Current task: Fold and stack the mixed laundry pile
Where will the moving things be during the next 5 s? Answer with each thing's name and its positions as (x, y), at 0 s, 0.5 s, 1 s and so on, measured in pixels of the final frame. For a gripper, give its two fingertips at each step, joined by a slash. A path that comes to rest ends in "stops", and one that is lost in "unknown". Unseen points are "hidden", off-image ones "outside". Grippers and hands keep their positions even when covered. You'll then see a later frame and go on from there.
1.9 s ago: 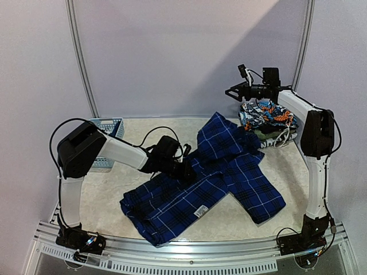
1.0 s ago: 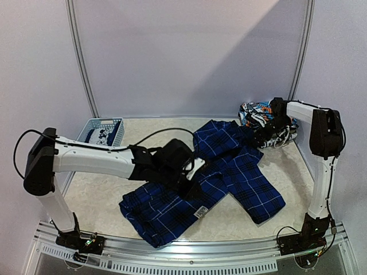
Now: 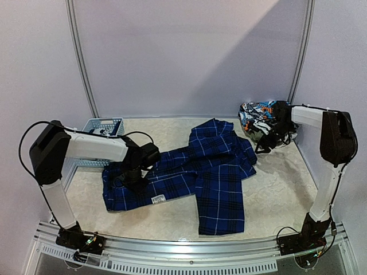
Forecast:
blue plaid shirt: (193, 173) (193, 173) (194, 174) (200, 180) stops
robot's left gripper: (133, 190)/(137, 193) (143, 179)/(146, 181) (146, 189)/(149, 190) (150, 187)/(153, 189) (176, 141)/(186, 145) (196, 156)/(205, 154) (204, 158)/(211, 155) (211, 151)/(214, 149) (213, 149)/(215, 147) (213, 148)/(215, 147) (211, 156)/(211, 156)
robot's right gripper: (256, 152)/(261, 144) (245, 158)/(247, 151) (248, 173)/(248, 169) (264, 188)/(265, 183) (254, 131)/(263, 123) (245, 141)/(251, 143) (241, 151)/(247, 154) (232, 144)/(237, 147) (232, 146)/(237, 149) (231, 147)/(232, 148) (236, 147)/(237, 147)

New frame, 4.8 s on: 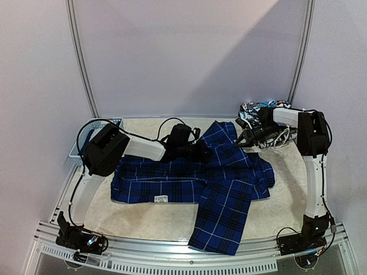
robot's left gripper: (212, 153)/(212, 152) (212, 156)/(212, 156) (213, 158)/(213, 158) (204, 165)/(208, 163) (176, 158)/(184, 160) (141, 187)/(149, 191) (133, 179)/(143, 182) (125, 163)/(134, 163) (129, 169)/(136, 169) (129, 166)/(140, 169) (136, 174)/(140, 177)
robot's right gripper: (234, 146)/(234, 146) (239, 159)/(239, 159) (240, 163)/(240, 163) (244, 169)/(247, 171) (256, 159)/(260, 158) (260, 184)/(263, 180) (265, 181)/(268, 178) stops

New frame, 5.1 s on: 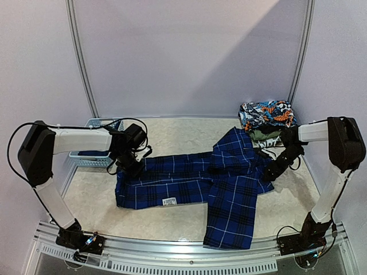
blue plaid shirt: (208, 182) (208, 182) (208, 182) (208, 182) (207, 183) (206, 183) (206, 183) (207, 182) (207, 178) (207, 174) (205, 177)
robot's left gripper: (136, 174)/(140, 177) (125, 169)/(134, 175) (120, 181)/(130, 180) (128, 179)/(133, 178) (127, 175)/(127, 175) (127, 190)/(127, 190) (124, 161)/(132, 162) (151, 185)/(159, 188) (150, 194)/(158, 196) (150, 181)/(157, 184) (147, 170)/(156, 173)
robot's right gripper: (263, 180)/(266, 178) (264, 179)/(267, 177) (264, 172)/(267, 170) (264, 172)/(267, 170) (264, 172)/(267, 170) (264, 173)/(266, 171) (260, 156)/(265, 153) (235, 133)/(241, 132) (227, 140)/(231, 141) (228, 110)/(228, 110) (214, 148)/(213, 147)

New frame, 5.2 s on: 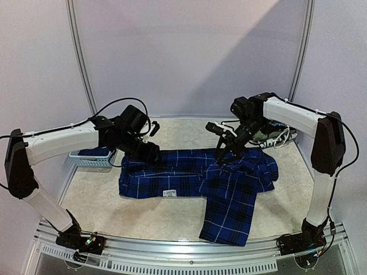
robot's left gripper: (149, 157)/(160, 160) (188, 147)/(199, 149) (202, 152)/(212, 154) (201, 152)/(211, 155) (204, 147)/(211, 157) (198, 139)/(199, 157) (200, 147)/(198, 160) (201, 156)/(201, 156) (187, 125)/(187, 125) (179, 123)/(179, 123) (169, 125)/(169, 125)
robot's right gripper: (218, 164)/(215, 158) (244, 151)/(248, 149) (241, 161)/(246, 164) (236, 160)/(237, 161) (214, 142)/(214, 141) (212, 148)/(212, 148) (211, 154)/(211, 154) (217, 150)/(213, 143) (253, 151)/(252, 143) (252, 169)/(250, 160) (244, 168)/(244, 166)

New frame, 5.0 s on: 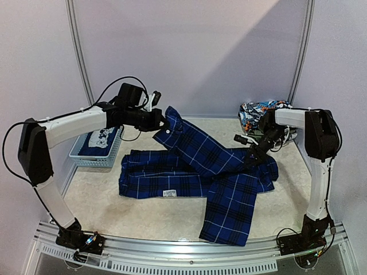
robot's left gripper: (169, 124)/(169, 124) (153, 131)/(153, 131) (149, 138)/(149, 138) (164, 113)/(164, 113) (172, 100)/(172, 100) (185, 85)/(185, 85) (207, 89)/(207, 89) (207, 109)/(207, 109) (200, 146)/(200, 146) (211, 123)/(211, 123) (211, 79)/(211, 79)
robot's right gripper: (244, 167)/(244, 166) (241, 156)/(241, 156) (242, 164)/(242, 163) (242, 160)/(242, 156) (247, 149)/(252, 143) (242, 152)/(248, 146) (246, 147)/(252, 141) (255, 141)/(261, 135) (249, 155)/(255, 150) (250, 157)/(255, 152) (252, 153)/(262, 148)

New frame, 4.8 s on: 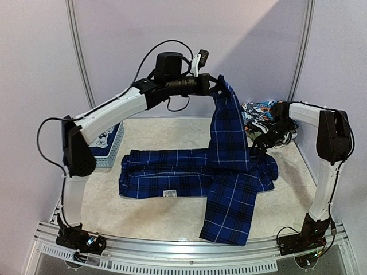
blue plaid shirt: (207, 171) (203, 173) (202, 174) (202, 174) (201, 176) (201, 176) (200, 175) (200, 176) (202, 178) stops
robot's left gripper: (220, 84)/(220, 84) (174, 118)/(174, 118) (176, 126)/(176, 126) (171, 111)/(171, 111) (156, 137)/(156, 137) (153, 134)/(153, 134) (149, 125)/(149, 125) (141, 131)/(141, 131) (139, 155)/(139, 155) (138, 165)/(139, 164) (142, 131)/(146, 130)
robot's right gripper: (250, 155)/(258, 150) (254, 150)/(264, 147) (244, 159)/(251, 155) (242, 163)/(248, 158) (242, 163)/(248, 158) (243, 162)/(248, 159) (244, 160)/(247, 157) (245, 160)/(247, 158) (245, 162)/(248, 159) (244, 162)/(249, 158) (245, 135)/(250, 132)

